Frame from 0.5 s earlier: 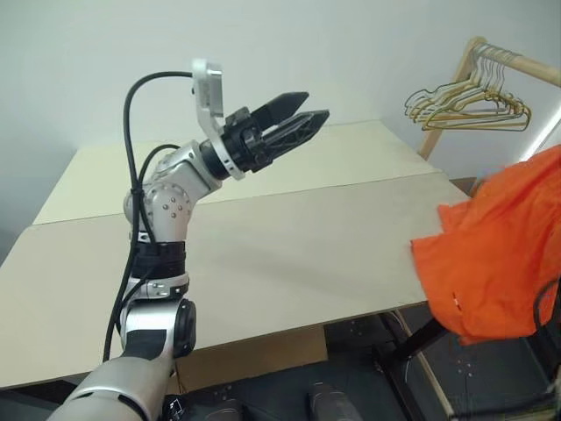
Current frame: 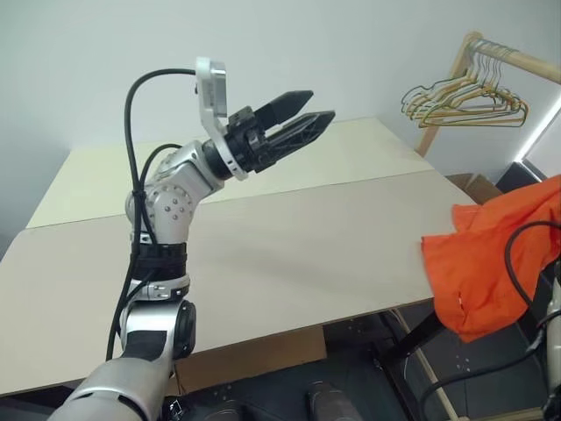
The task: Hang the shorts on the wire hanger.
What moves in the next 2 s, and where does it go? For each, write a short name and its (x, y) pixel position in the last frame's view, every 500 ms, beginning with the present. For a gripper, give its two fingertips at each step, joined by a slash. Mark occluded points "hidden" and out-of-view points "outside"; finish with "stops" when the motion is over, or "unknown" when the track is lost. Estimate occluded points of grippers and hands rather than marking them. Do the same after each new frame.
orange shorts: (498, 257) (500, 260) (501, 267) (499, 276) (497, 286)
left gripper: (313, 92)/(335, 112) (311, 96)/(332, 117) (305, 104)/(327, 126) (293, 118)/(317, 142) (281, 131)/(306, 159)

